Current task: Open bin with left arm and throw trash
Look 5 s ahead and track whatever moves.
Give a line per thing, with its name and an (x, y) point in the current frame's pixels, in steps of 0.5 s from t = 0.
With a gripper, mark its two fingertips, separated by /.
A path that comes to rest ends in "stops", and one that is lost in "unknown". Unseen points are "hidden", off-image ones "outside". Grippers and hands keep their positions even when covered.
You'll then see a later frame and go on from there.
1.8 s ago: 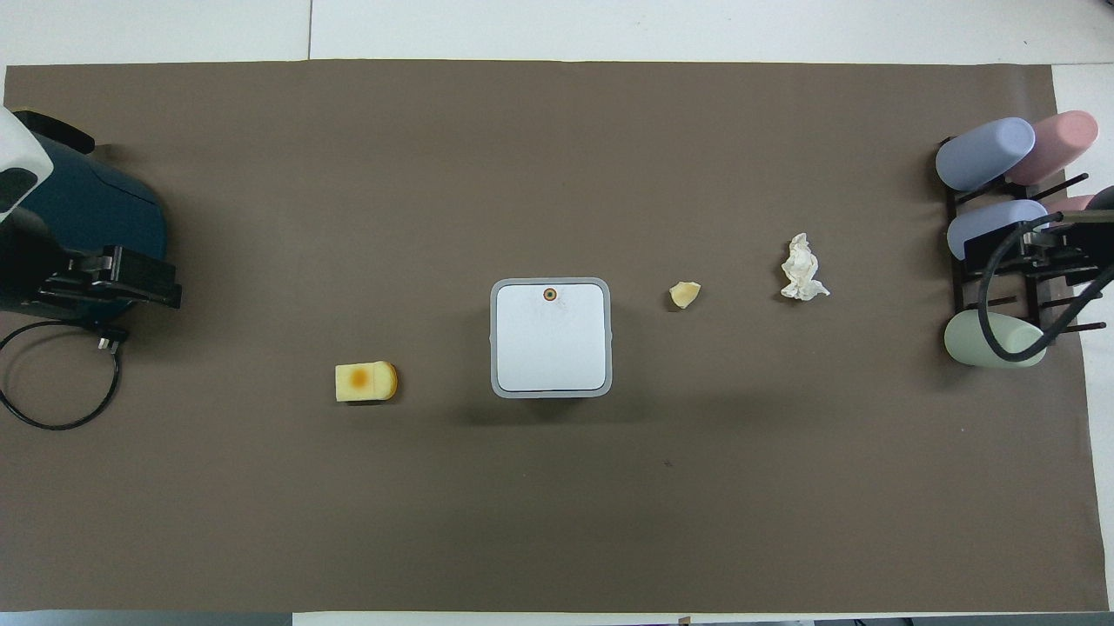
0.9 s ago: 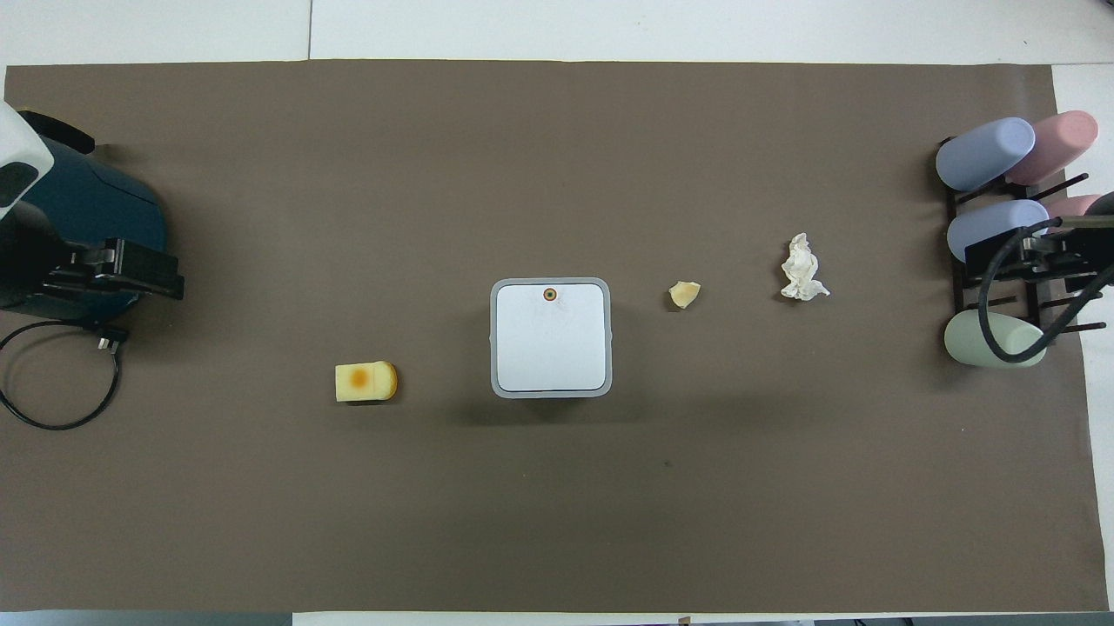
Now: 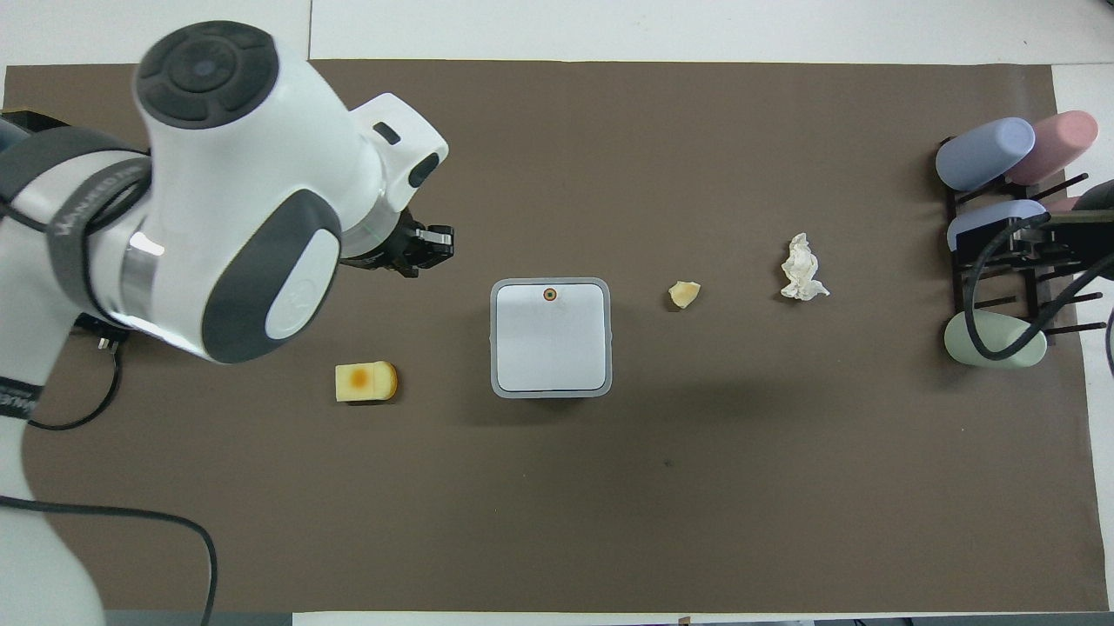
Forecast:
white bin lid: (550, 337) (550, 337) (550, 337) (550, 337) (550, 337) (550, 337) (550, 337) (550, 337) (550, 337) (550, 357) (550, 379)
crumpled white tissue: (802, 270) (802, 270) (802, 270) (802, 270) (804, 265) (830, 254) (865, 247) (895, 251) (918, 251) (854, 265) (677, 285)
robot's left gripper: (409, 264)/(408, 264) (513, 262)/(512, 262) (535, 272)/(535, 272) (541, 278)/(541, 278) (544, 284)/(543, 284) (546, 286)/(545, 286) (549, 287)/(548, 287) (549, 287)/(548, 287) (541, 295)/(540, 295) (482, 294)/(481, 294) (341, 285)/(341, 285)
robot's right gripper: (1056, 262)/(960, 260) (969, 262)/(889, 261) (887, 258)/(819, 261) (855, 267)/(794, 270) (817, 265)/(787, 267) (824, 241)/(819, 242) (864, 249)/(858, 249) (898, 256)/(891, 256) (926, 255)/(919, 255) (854, 266)/(847, 266) (689, 274)/(683, 272)

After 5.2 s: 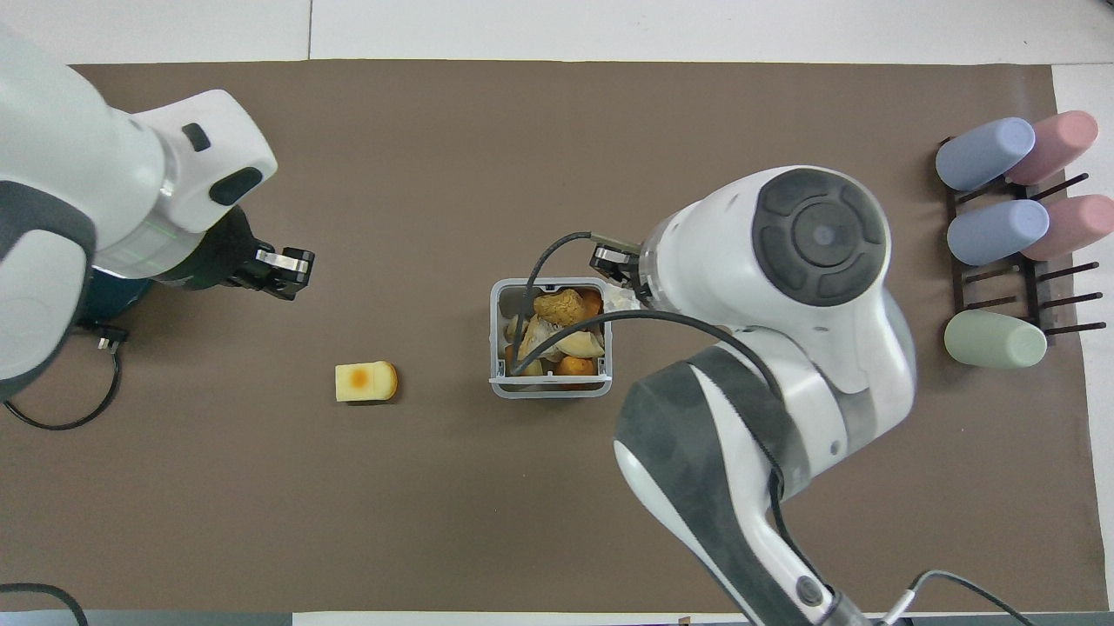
crumpled white tissue: (621, 289) (557, 314) (539, 329) stops
large yellow fruit chunk: (366, 381) (366, 381) (366, 381) (366, 381) (366, 381) (366, 381) (366, 381) (366, 381) (367, 377) (370, 362) (366, 340)
small pale yellow scrap: hidden hidden (684, 294) hidden (684, 294) (684, 294) (684, 294) (684, 294) (684, 294) hidden (714, 277)
robot's left gripper: (289, 285)/(288, 285) (172, 294)/(133, 290) (206, 296)/(119, 286) (293, 328)/(224, 317) (381, 353)/(318, 343) (388, 355)/(327, 365) (376, 332)/(334, 380) (372, 327)/(352, 385) (367, 345)/(360, 367) (364, 355)/(363, 358) (358, 326)/(356, 329)
robot's right gripper: (636, 284)/(630, 281) (559, 312)/(554, 310) (574, 328)/(537, 313) (643, 304)/(576, 271) (783, 260)/(708, 241) (815, 257)/(738, 248) (769, 265)/(704, 258) (721, 273)/(665, 267) (703, 290)/(648, 287) (692, 293)/(675, 292) (708, 275)/(704, 275)

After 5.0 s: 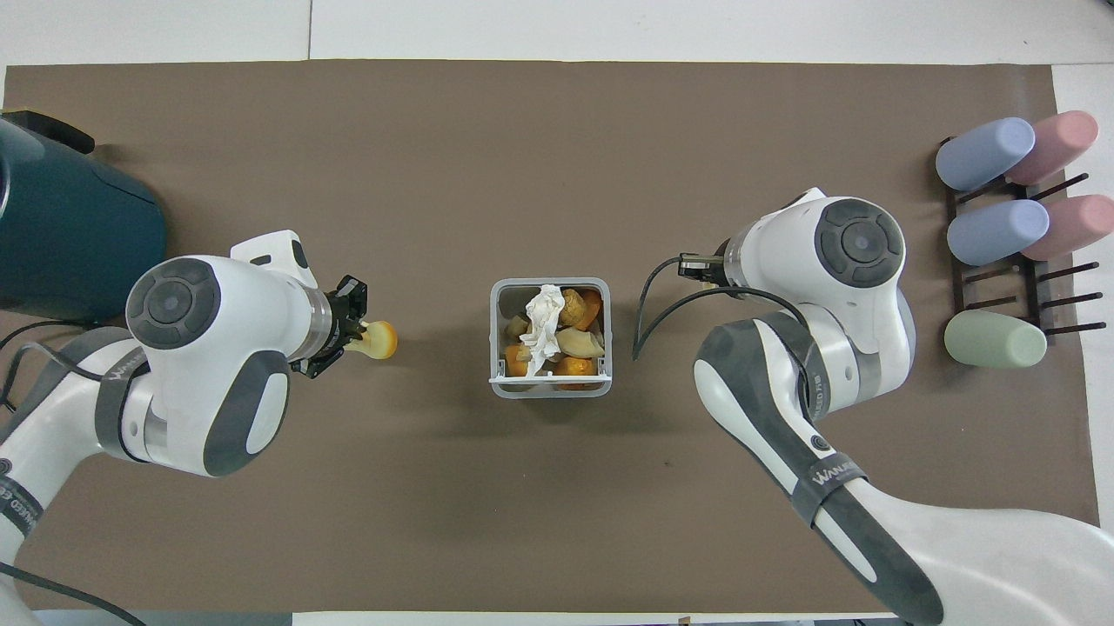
large yellow fruit chunk: (366, 339) (366, 273) (416, 244) (549, 315) (550, 327) (551, 325) (550, 323) (550, 324) stops
small pale yellow scrap: (714, 277) (691, 260) (682, 254) (648, 270) (649, 270) (649, 270) hidden hidden hidden hidden hidden
robot's left gripper: (357, 324)/(356, 327) (354, 253)/(352, 256) (405, 223)/(403, 227) (534, 297)/(531, 299) (536, 320)/(533, 322) (550, 299)/(500, 324) (530, 271)/(465, 307) (351, 234)/(274, 260) (225, 289)/(131, 288) (210, 281)/(111, 278) (220, 269)/(126, 268)
robot's right gripper: (710, 275)/(705, 274) (691, 256)/(686, 255) (682, 252)/(677, 251) (651, 266)/(645, 265) (651, 267)/(646, 265) (649, 268)/(644, 266) (623, 282)/(618, 280) (568, 305)/(564, 302) (543, 321)/(538, 318) (563, 345)/(520, 320) (576, 348)/(514, 312)

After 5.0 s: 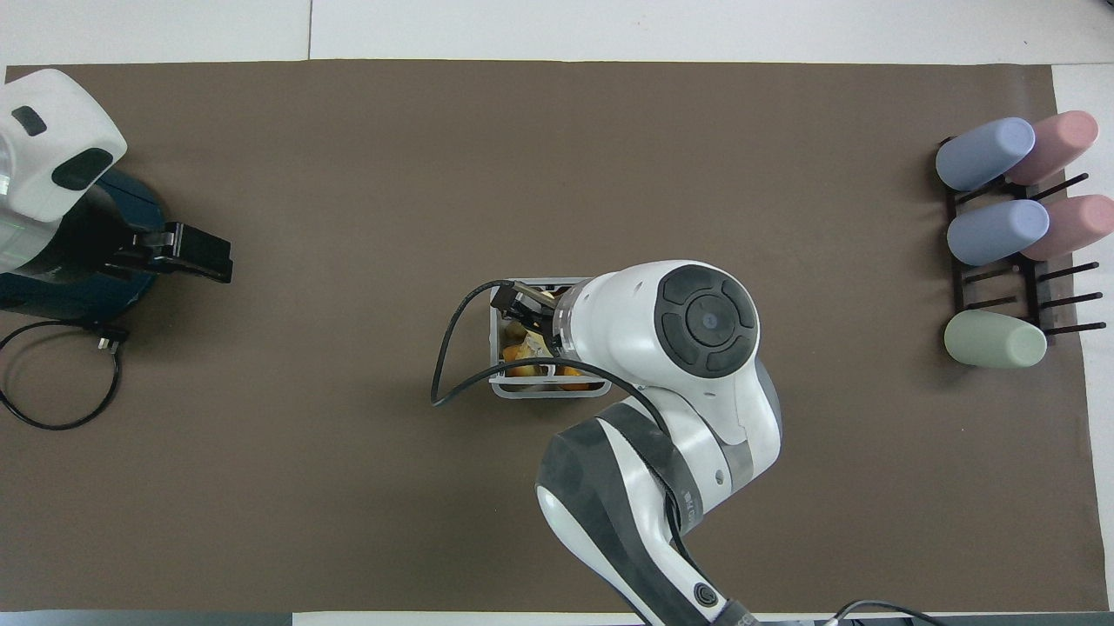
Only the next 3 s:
robot's left gripper: (221, 268)/(127, 267) (217, 283)/(124, 282) (203, 290)/(110, 289) stops
robot's right gripper: (575, 349)/(513, 313) (660, 294)/(593, 267) (816, 276)/(740, 259) (901, 274)/(820, 260) (980, 260)/(892, 255) (1012, 266)/(918, 263) (1018, 269)/(924, 265)

